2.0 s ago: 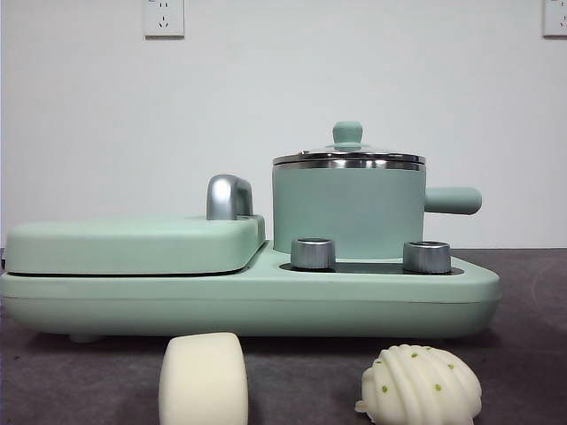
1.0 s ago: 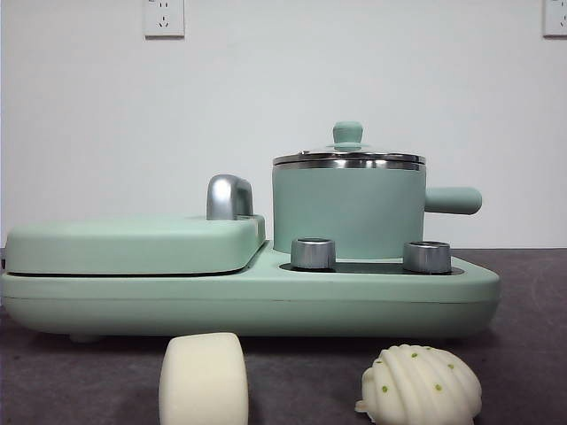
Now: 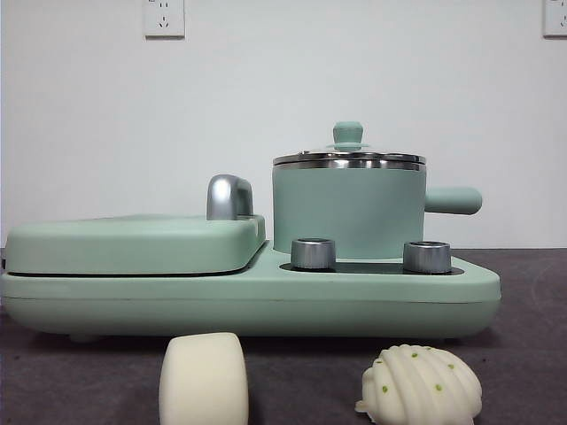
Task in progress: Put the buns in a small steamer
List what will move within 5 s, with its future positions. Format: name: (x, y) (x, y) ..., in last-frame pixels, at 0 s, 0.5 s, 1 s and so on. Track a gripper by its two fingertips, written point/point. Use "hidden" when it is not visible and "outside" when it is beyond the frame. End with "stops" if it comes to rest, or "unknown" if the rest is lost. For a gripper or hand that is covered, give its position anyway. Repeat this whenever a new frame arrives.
glass lid with green knob: (349, 149) (349, 149) (349, 149) (349, 149) (349, 149) (349, 149) (349, 149) (349, 149) (350, 149) (312, 101) (225, 91)
left gripper: outside outside (131, 25)/(168, 0) (198, 50)/(241, 0) (268, 54)/(319, 0) (303, 107)/(361, 72) (322, 128)/(372, 107) (335, 137)/(372, 124) (337, 141)/(364, 135) (300, 90)/(323, 83) (216, 79)/(237, 74)

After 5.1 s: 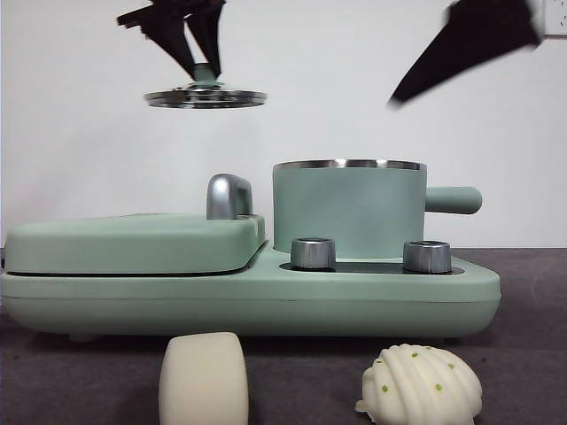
glass lid with green knob: (206, 92) (175, 95) (167, 96) stops
plain white rectangular bun: (204, 383) (204, 383) (204, 331) (310, 132) hidden hidden hidden hidden hidden hidden hidden
twisted bun with green specks: (421, 387) (421, 387) (421, 387) (421, 387) (421, 387) (421, 387) (421, 387) (421, 387) (421, 387) (421, 387) (416, 362)
left gripper: (197, 80)/(218, 76) (166, 83)/(188, 80) (158, 84)/(180, 81) stops
right gripper: (332, 0)/(392, 103) (187, 302)/(300, 312) (175, 310)/(248, 303) (298, 114)/(332, 117) (320, 162)/(344, 166) (296, 160)/(344, 174) (308, 61)/(364, 90) (365, 98)/(431, 124) (383, 289)/(464, 290) (387, 389)/(460, 364) (399, 367)/(450, 344)

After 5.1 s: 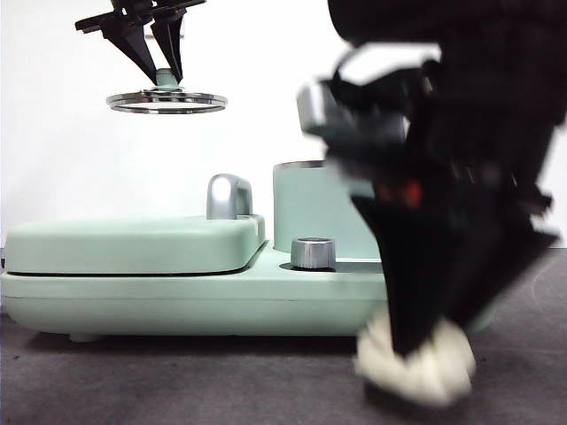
glass lid with green knob: (167, 97) (167, 97) (167, 97) (167, 97) (167, 97) (187, 95) (243, 86) (328, 81) (344, 121) (346, 137) (350, 145)
twisted bun with green specks: (415, 356) (373, 70) (381, 177) hidden hidden hidden hidden hidden hidden hidden hidden
left gripper: (158, 84)/(180, 81) (158, 84)/(180, 81) (158, 84)/(180, 81) (158, 84)/(180, 81) (158, 84)/(181, 81) (177, 82)/(200, 78) (232, 72)/(256, 67) (311, 64)/(340, 58) (326, 102)/(358, 98) (330, 121)/(360, 118) (336, 135)/(364, 131)
right gripper: (402, 355)/(447, 335) (362, 64)/(395, 58) (373, 173)/(394, 171) (361, 183)/(394, 185) (362, 136)/(414, 141) (373, 73)/(433, 80) outside outside outside outside outside

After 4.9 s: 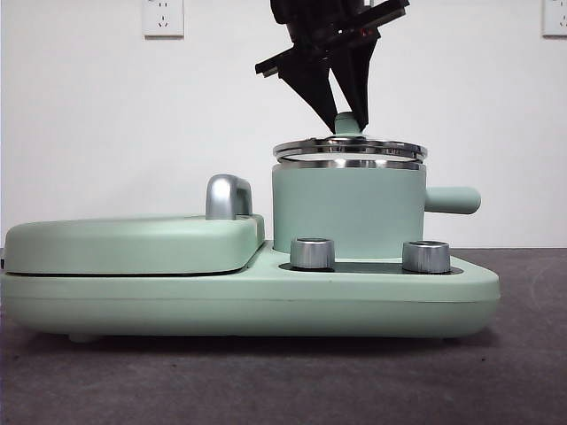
left gripper: (336, 133)/(364, 128) (335, 140)/(362, 136) (291, 22)/(346, 0) outside outside outside outside outside outside outside outside

